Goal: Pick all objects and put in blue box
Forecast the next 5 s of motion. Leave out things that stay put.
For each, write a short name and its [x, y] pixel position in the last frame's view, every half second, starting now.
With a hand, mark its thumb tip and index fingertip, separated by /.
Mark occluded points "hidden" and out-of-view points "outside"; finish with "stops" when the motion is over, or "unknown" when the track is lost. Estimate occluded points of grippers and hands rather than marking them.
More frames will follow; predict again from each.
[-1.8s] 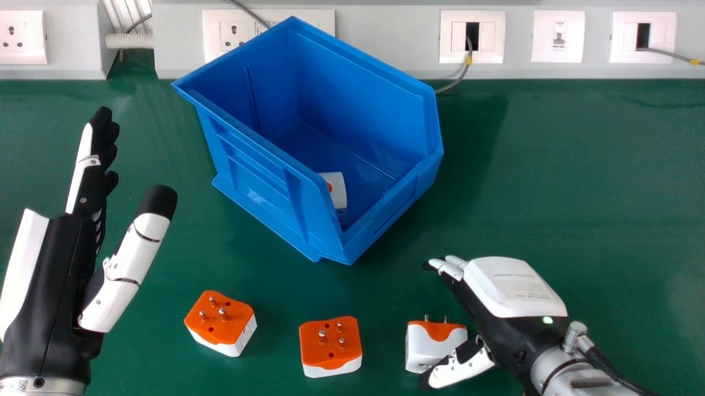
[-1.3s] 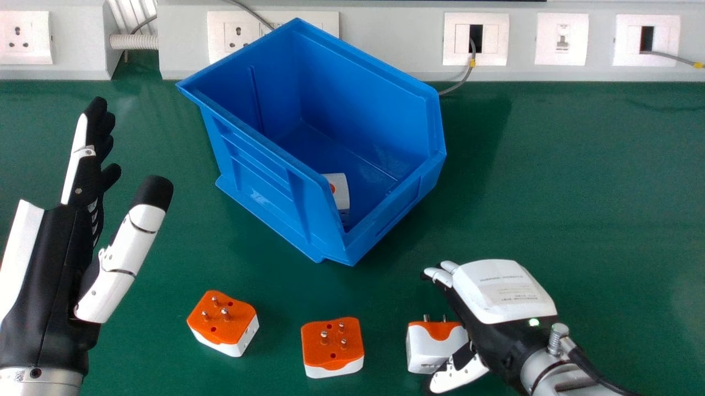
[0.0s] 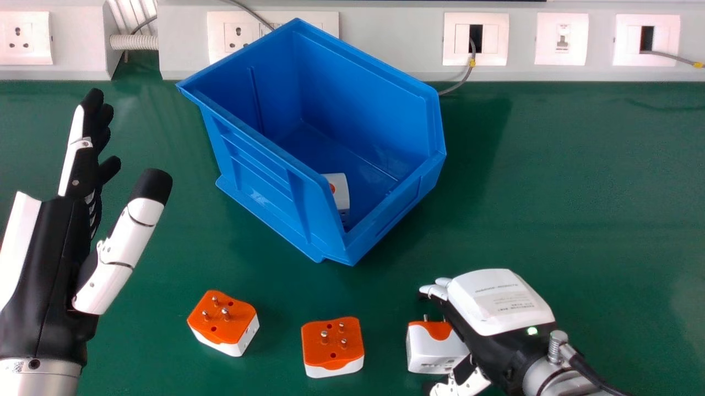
orange and white plug adapter: [436, 344] [437, 346] [438, 347] [440, 347] [450, 340] [460, 332] [465, 325] [464, 317] [458, 288] [452, 236] [434, 180]
right robot hand: [427, 392]/[423, 294] [429, 390]/[421, 302] [430, 388]/[420, 311] [433, 384]/[421, 317] [442, 376]/[431, 310] [451, 367]/[442, 303] [455, 359]/[447, 296] [451, 351]/[444, 287] [441, 323]/[437, 257] [432, 271]/[428, 200] [413, 215]/[409, 142]

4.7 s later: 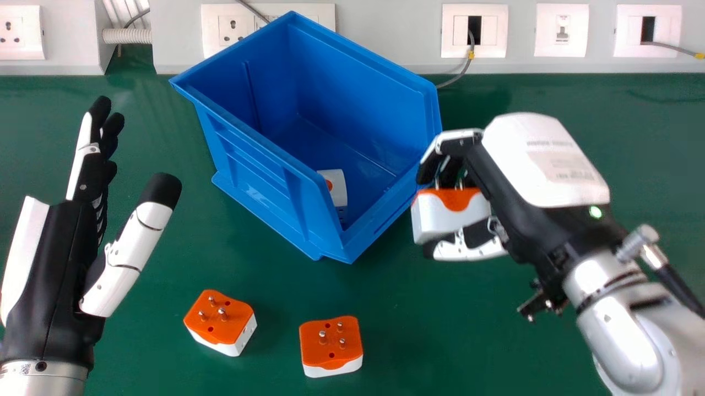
orange and white plug adapter: [449, 215] [424, 156] [374, 135] [360, 128] [348, 131] [342, 147] [338, 157] [341, 166] [343, 170] [349, 171] [334, 148]
right robot hand: [428, 250]/[424, 177] [403, 191]/[399, 119] [358, 169]/[352, 101] [348, 159]/[341, 97] [340, 161]/[332, 103] [337, 175]/[324, 119] [337, 183]/[319, 130] [341, 191]/[325, 139] [342, 194]/[327, 143] [349, 197]/[332, 144] [360, 197]/[324, 112]

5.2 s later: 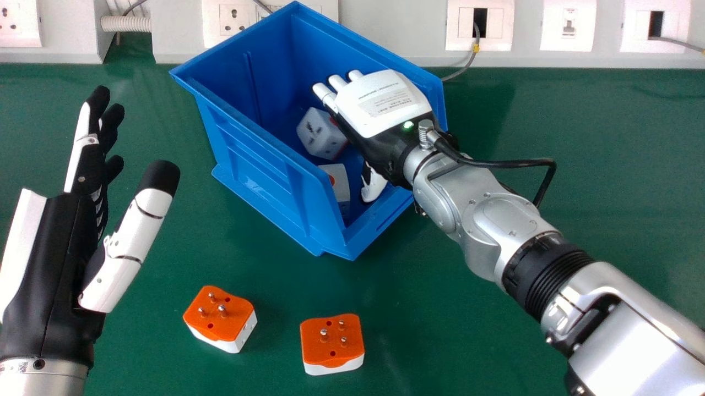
orange and white plug adapter: [323, 133] [308, 139] stops
left robot hand: [165, 167]/[102, 92] [169, 166]/[106, 91] [174, 173]/[111, 95] [179, 181]/[117, 102] [184, 189]/[122, 109] [183, 191]/[122, 110] [181, 191]/[119, 111] [179, 188]/[117, 107] [177, 183]/[114, 102] [176, 184]/[113, 103] [173, 186]/[112, 108]
right robot hand: [366, 197]/[316, 91] [359, 173]/[301, 49] [380, 206]/[334, 70] [407, 252]/[379, 106] [434, 299]/[425, 142] [444, 341]/[395, 221] [450, 383]/[346, 310] [413, 381]/[280, 344] [364, 367]/[210, 363] [380, 360]/[233, 366] [388, 344]/[250, 335]

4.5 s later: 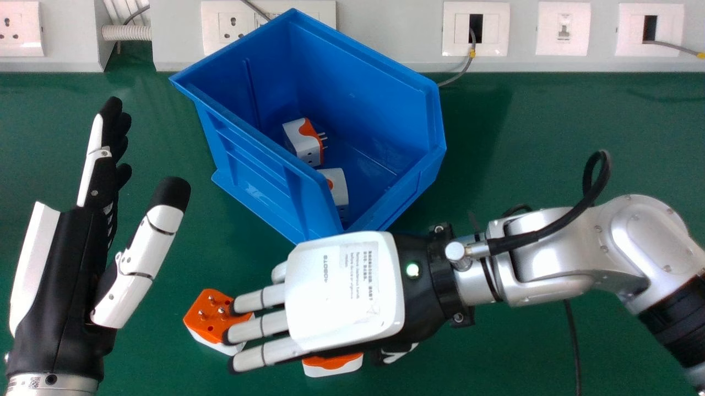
left robot hand: [176, 184]/[113, 103] [173, 186]/[112, 108] [172, 186]/[111, 108] [172, 185]/[111, 106] [172, 184]/[110, 105] [171, 183]/[110, 103] [171, 183]/[109, 104] [169, 183]/[107, 105] [169, 181]/[105, 105] [167, 183]/[104, 107] [155, 181]/[90, 106]
right robot hand: [380, 360]/[233, 366] [388, 344]/[250, 335] [387, 358]/[273, 349] [383, 369]/[281, 360] [381, 369]/[285, 361] [381, 367]/[289, 359] [378, 362]/[291, 354] [380, 359]/[294, 350] [379, 356]/[294, 346] [379, 355]/[291, 346] [381, 360]/[297, 345]

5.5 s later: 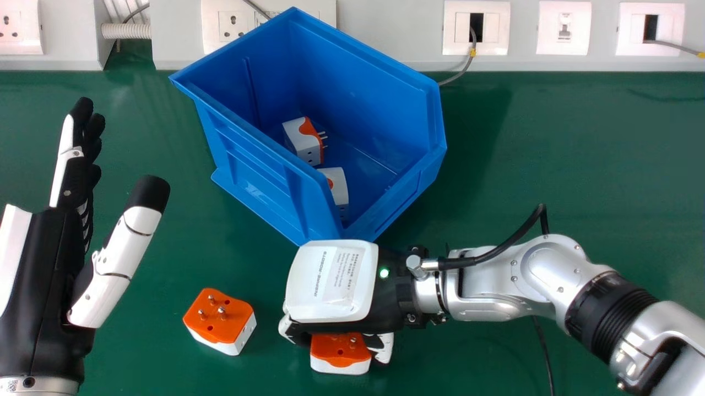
orange and white plug adapter: [340, 344] [336, 348] [327, 341] [324, 329] [327, 311] [358, 274] [396, 221] [390, 170] [354, 131] [330, 107] [322, 104]
right robot hand: [379, 359]/[301, 340] [373, 358]/[296, 339] [365, 352]/[285, 331] [363, 345]/[283, 314] [365, 336]/[286, 290] [393, 308]/[323, 242] [424, 263]/[365, 184] [413, 212]/[364, 132] [377, 171]/[331, 92] [353, 143]/[308, 69] [346, 137]/[302, 68]

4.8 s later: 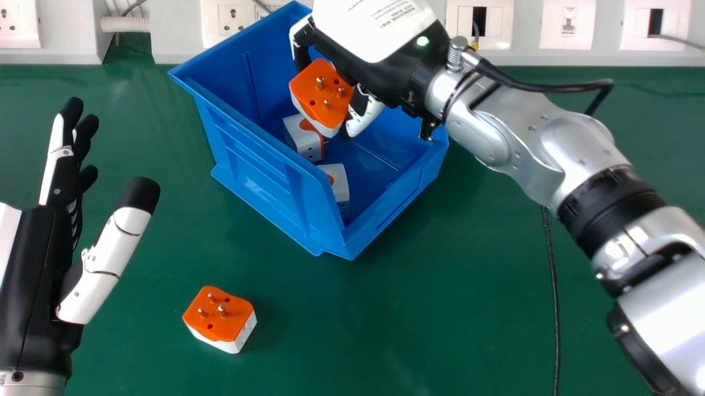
orange and white plug adapter: [305, 140] [305, 140] [305, 140] [305, 140] [304, 138] [303, 135] [295, 126] stops
orange and white plug adapter: [322, 99] [322, 112] [320, 124] [317, 135] [319, 144] [323, 152] [325, 144] stops
right robot hand: [346, 132]/[302, 63] [347, 144]/[303, 76] [344, 156]/[303, 89] [339, 168]/[300, 103] [346, 172]/[303, 102] [355, 174]/[306, 98] [358, 172]/[293, 70] [352, 163]/[277, 50] [353, 154]/[271, 28] [384, 158]/[321, 0] [402, 171]/[372, 0]

